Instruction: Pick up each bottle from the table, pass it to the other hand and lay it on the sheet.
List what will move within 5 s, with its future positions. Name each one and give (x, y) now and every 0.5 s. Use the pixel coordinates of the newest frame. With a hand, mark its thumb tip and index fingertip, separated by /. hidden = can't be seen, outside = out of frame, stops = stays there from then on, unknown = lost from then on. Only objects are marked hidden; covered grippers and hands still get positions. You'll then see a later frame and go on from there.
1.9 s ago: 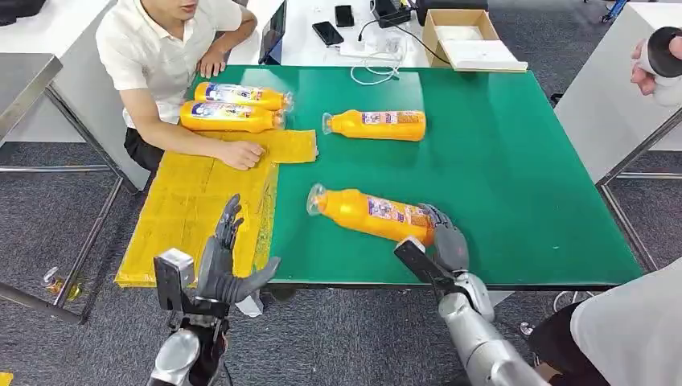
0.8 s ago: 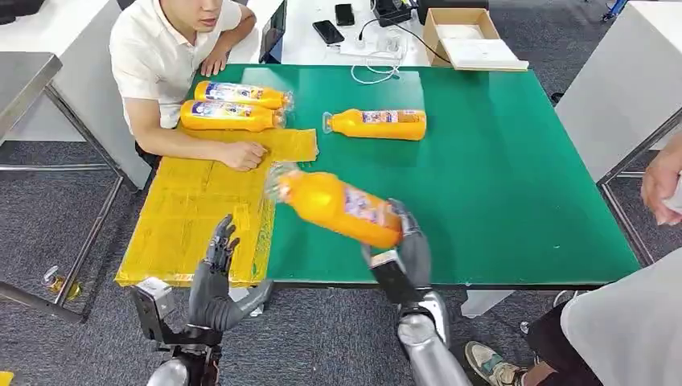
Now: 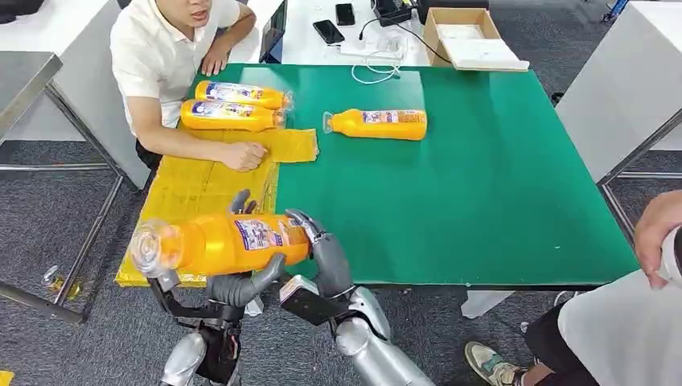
orange detergent bottle: (224, 243) (216, 246) (209, 247) (207, 246) (212, 239) (218, 233) (225, 229) (229, 227) (230, 228) (237, 235) (239, 235)
left robot hand: (281, 256)/(246, 191) (262, 253)/(224, 190) (252, 254)/(221, 216) (253, 256)/(222, 216) (234, 258)/(220, 212) (221, 257)/(221, 207) (235, 244)/(232, 204) (244, 240)/(241, 202) (247, 250)/(247, 202) (267, 240)/(256, 198) (270, 234)/(255, 191)
right robot hand: (286, 269)/(288, 212) (273, 276)/(277, 222) (264, 282)/(273, 227) (245, 302)/(265, 224) (272, 302)/(293, 224) (297, 302)/(317, 224) (315, 301)/(328, 226) (326, 299)/(333, 228) (326, 299)/(332, 230) (326, 299)/(334, 229) (331, 297)/(342, 229)
seated person's left-of-image hand: (261, 146)/(266, 152) (259, 146)/(264, 152) (259, 146)/(264, 152) (260, 146)/(265, 152) (258, 144)/(264, 151) (257, 143)/(262, 150) (255, 146)/(261, 152) (255, 149)/(260, 154) (256, 149)/(261, 156) (261, 152)/(266, 158) (301, 152)/(313, 150)
operator's left hand with red bracelet: outside outside outside outside outside (593, 104)/(536, 110) (543, 120)/(496, 130) (524, 128)/(483, 143) (554, 123)/(510, 145) (597, 92)/(531, 109) (643, 66)/(602, 79)
operator's right hand: (677, 258)/(655, 284) (680, 263)/(666, 286) (680, 261)/(671, 280) outside outside outside outside outside (673, 118)/(672, 152) (675, 121)/(671, 155) outside

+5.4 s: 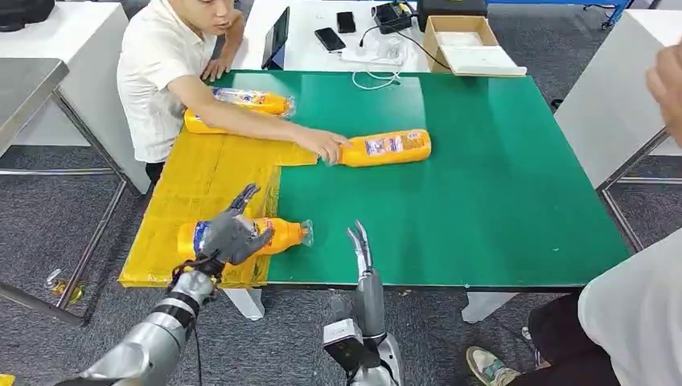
orange detergent bottle: (241, 235) (241, 235) (241, 235) (225, 203) (208, 152) (208, 144) stops
orange detergent bottle: (380, 148) (393, 205) (390, 229) (388, 229) (388, 224) (388, 224) (388, 224) (379, 223) (375, 222) (362, 225) (367, 207)
left robot hand: (272, 229)/(254, 184) (261, 228)/(213, 176) (217, 232)/(144, 180) (208, 234)/(127, 181) (229, 234)/(157, 172) (247, 231)/(184, 168) (254, 229)/(193, 164) (263, 225)/(206, 159) (265, 223)/(211, 157) (264, 235)/(211, 170) (260, 244)/(209, 185)
right robot hand: (335, 296)/(350, 229) (315, 314)/(346, 235) (371, 286)/(387, 226) (409, 263)/(418, 210) (412, 245)/(434, 193) (410, 244)/(430, 195) (406, 243)/(425, 197) (400, 244)/(415, 205) (399, 243)/(412, 205) (394, 251)/(402, 213) (390, 246)/(407, 207)
seated person's left-of-image hand: (334, 152)/(351, 144) (337, 212)/(354, 208) (325, 218)/(338, 219) (259, 208)/(272, 207) (237, 152)/(248, 155) (226, 188)/(232, 196) (221, 188)/(226, 195) (216, 190)/(220, 198) (201, 194)/(200, 209) stops
operator's right hand: outside (656, 43)/(677, 64) (634, 57)/(618, 38) (608, 58)/(593, 44) (586, 64)/(570, 52) (559, 98)/(549, 85) (542, 124)/(534, 108) (541, 136)/(533, 119) (549, 120)/(539, 109) (587, 64)/(568, 72) (621, 53)/(590, 60)

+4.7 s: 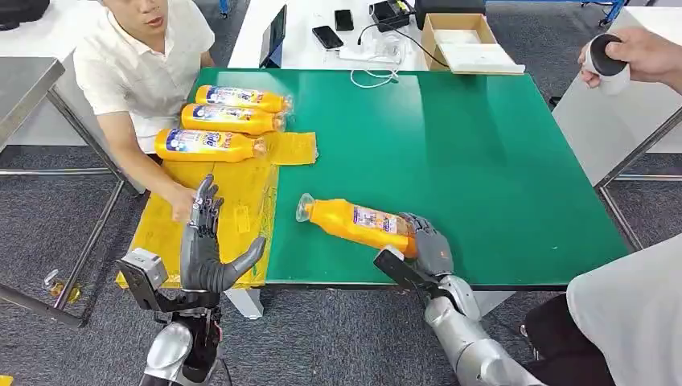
orange detergent bottle: (360, 224) (372, 196) (332, 207) (293, 217) (254, 227) (242, 232) (235, 234) (202, 216) (212, 212) (228, 223) (233, 228)
left robot hand: (262, 239)/(210, 176) (258, 247)/(208, 191) (265, 247)/(223, 188) (273, 247)/(238, 185) (280, 246)/(253, 182) (269, 243)/(246, 200) (263, 243)/(242, 205) (235, 223)/(183, 197) (231, 224)/(214, 187) (247, 233)/(244, 198) (254, 239)/(254, 205)
right robot hand: (394, 253)/(401, 214) (388, 242)/(411, 202) (356, 250)/(374, 205) (323, 258)/(337, 208) (291, 265)/(299, 211) (275, 281)/(285, 220) (266, 292)/(281, 224) (276, 312)/(281, 237) (284, 322)/(291, 247) (280, 332)/(278, 253) (274, 344)/(266, 258)
seated person's left-of-image hand: (204, 196)/(202, 211) (202, 195)/(204, 211) (201, 196)/(202, 211) (200, 197)/(201, 212) (199, 197)/(199, 212) (198, 196)/(198, 211) (193, 195)/(193, 210) (160, 197)/(153, 210) (146, 189)/(141, 203) (160, 171)/(147, 193) (163, 167)/(147, 191)
operator's left hand with red bracelet: outside outside outside outside outside outside outside outside (556, 118)/(508, 117) (520, 135)/(482, 136) (535, 154)/(488, 163)
operator's right hand: (607, 49)/(582, 58) (630, 55)/(596, 62) (643, 104)/(614, 126) (656, 154)/(633, 190) (669, 203)/(651, 254) (679, 211)/(661, 254) outside outside outside outside outside

